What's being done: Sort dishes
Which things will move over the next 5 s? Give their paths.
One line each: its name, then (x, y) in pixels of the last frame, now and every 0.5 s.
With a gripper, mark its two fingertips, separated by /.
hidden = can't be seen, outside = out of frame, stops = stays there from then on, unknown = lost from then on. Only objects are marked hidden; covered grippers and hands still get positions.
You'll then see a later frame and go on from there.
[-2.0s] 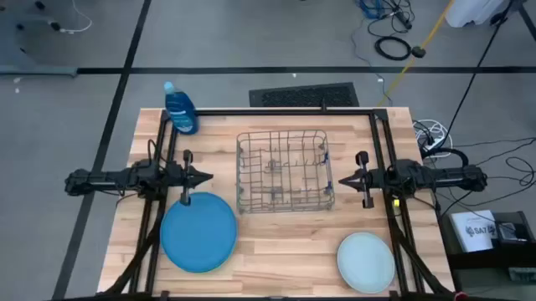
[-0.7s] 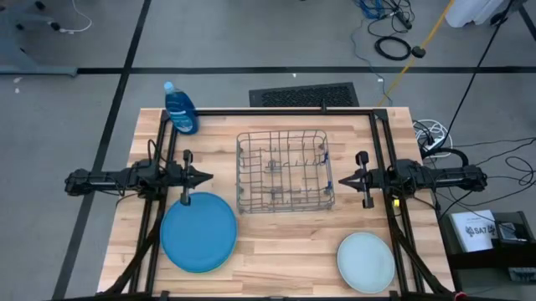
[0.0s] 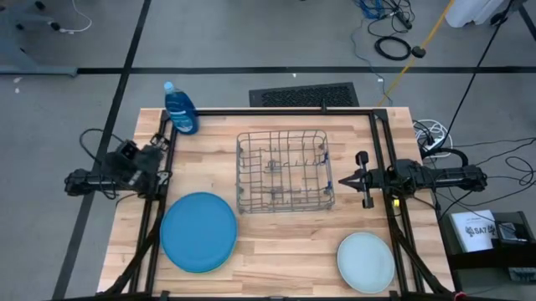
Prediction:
blue plate: (198, 232) (198, 232) (198, 232) (198, 232) (198, 232) (198, 232) (198, 232) (198, 232) (200, 231) (199, 223) (198, 203)
robot's left gripper: (159, 151)/(159, 151) (167, 133)/(167, 133) (217, 140)/(217, 141) (199, 147)/(201, 156) (195, 175)/(195, 184) (202, 186)/(202, 194) (204, 190)/(204, 198) (203, 193)/(203, 199) (202, 194)/(202, 194) (200, 185)/(200, 185) (193, 167)/(193, 167)
robot's right gripper: (338, 182)/(338, 182) (338, 182)/(338, 182) (338, 182)/(338, 182) (338, 171)/(338, 170) (342, 167)/(342, 167) stops

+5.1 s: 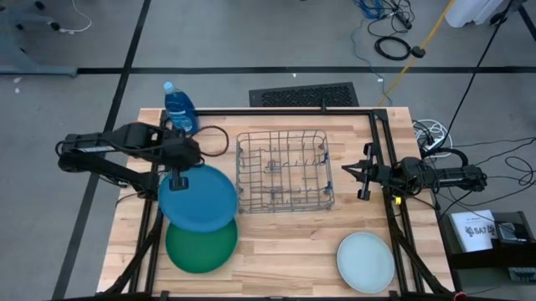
blue plate: (198, 198) (198, 184) (207, 176) (222, 179) (237, 182) (260, 186) (291, 186) (304, 174) (303, 155) stops
robot's left gripper: (191, 163)/(191, 163) (190, 147)/(190, 147) (195, 134)/(195, 134) (204, 124)/(204, 124) (220, 125)/(220, 125) (259, 143)/(259, 143) (292, 143)/(292, 143) (302, 125)/(302, 125) (295, 102)/(295, 102) stops

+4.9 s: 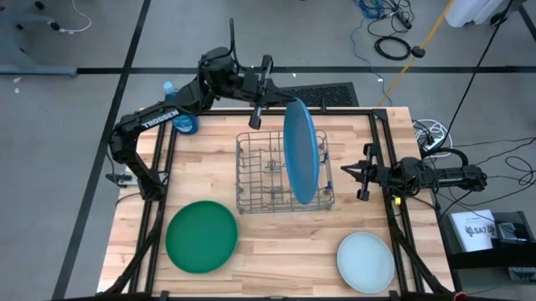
blue plate: (301, 151) (307, 155) (319, 157) (322, 155) stops
robot's left gripper: (295, 99)/(295, 99) (303, 105)/(303, 105) (314, 112)/(314, 112) (315, 110)/(315, 110) (317, 114)/(317, 114) stops
robot's right gripper: (341, 168)/(341, 168) (341, 168)/(341, 168) (341, 168)/(341, 168) (341, 168)/(341, 168) (341, 168)/(341, 168) (342, 167)/(342, 166) (356, 154)/(356, 153) (367, 140)/(367, 135) (352, 136)/(354, 118) (343, 130)/(352, 119) (331, 142)/(343, 132)

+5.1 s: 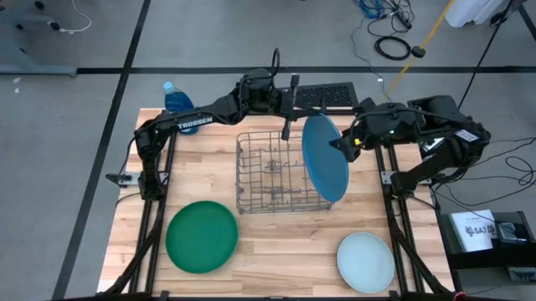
blue plate: (325, 157) (322, 158) (319, 157) (316, 158) (310, 160) (305, 160) (306, 160) (306, 160) (306, 159) (311, 154) (314, 166)
robot's left gripper: (320, 115)/(320, 115) (320, 115)/(320, 115) (319, 108)/(319, 113) (294, 88)/(294, 103) (246, 106)/(244, 121) (242, 119)/(241, 133) (280, 117)/(279, 130) (290, 113)/(288, 125) (294, 117)/(291, 129) (298, 124)/(298, 124) (301, 134)/(301, 134)
robot's right gripper: (329, 143)/(341, 134) (331, 142)/(333, 141) (336, 139)/(336, 139) (336, 140)/(337, 140) (321, 142)/(322, 141) (320, 141)/(320, 141) (322, 140)/(322, 140) (322, 143)/(322, 143) (322, 142)/(322, 142) (321, 143)/(323, 141) (310, 159)/(320, 145)

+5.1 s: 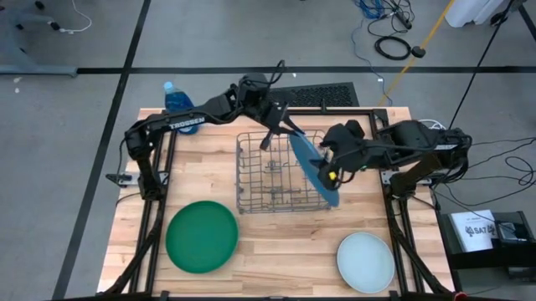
robot's left gripper: (303, 136)/(303, 136) (315, 133)/(315, 134) (317, 133)/(317, 133) (315, 131)/(314, 131) (318, 130)/(318, 130) (322, 134)/(322, 134) (320, 136)/(320, 136) (322, 138)/(322, 138) (321, 138)/(321, 138) (319, 139)/(319, 140) (324, 137)/(321, 140)
robot's right gripper: (310, 161)/(320, 145) (318, 163)/(326, 145) (319, 169)/(325, 150) stops

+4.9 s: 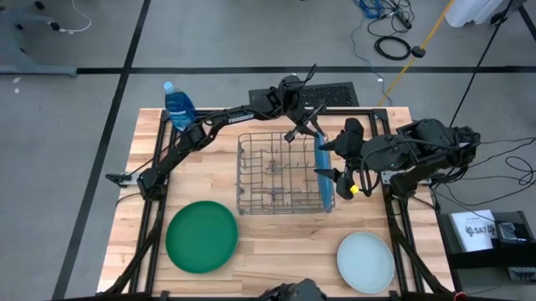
robot's left gripper: (323, 137)/(321, 140) (327, 134)/(320, 141) (323, 128)/(315, 136) (311, 119)/(303, 125) (291, 86)/(289, 97) (220, 126)/(221, 133) (194, 170)/(196, 176) (192, 193)/(194, 198) (208, 198)/(210, 204) (209, 216)/(211, 223) (208, 256)/(208, 263)
robot's right gripper: (314, 169)/(319, 149) (315, 169)/(319, 149) (316, 169)/(320, 149) (317, 172)/(320, 150) (315, 166)/(320, 145) (315, 163)/(320, 141) (319, 168)/(322, 146) (323, 160)/(327, 139) (327, 139)/(330, 130) (352, 129)/(352, 129) (361, 131)/(361, 130)

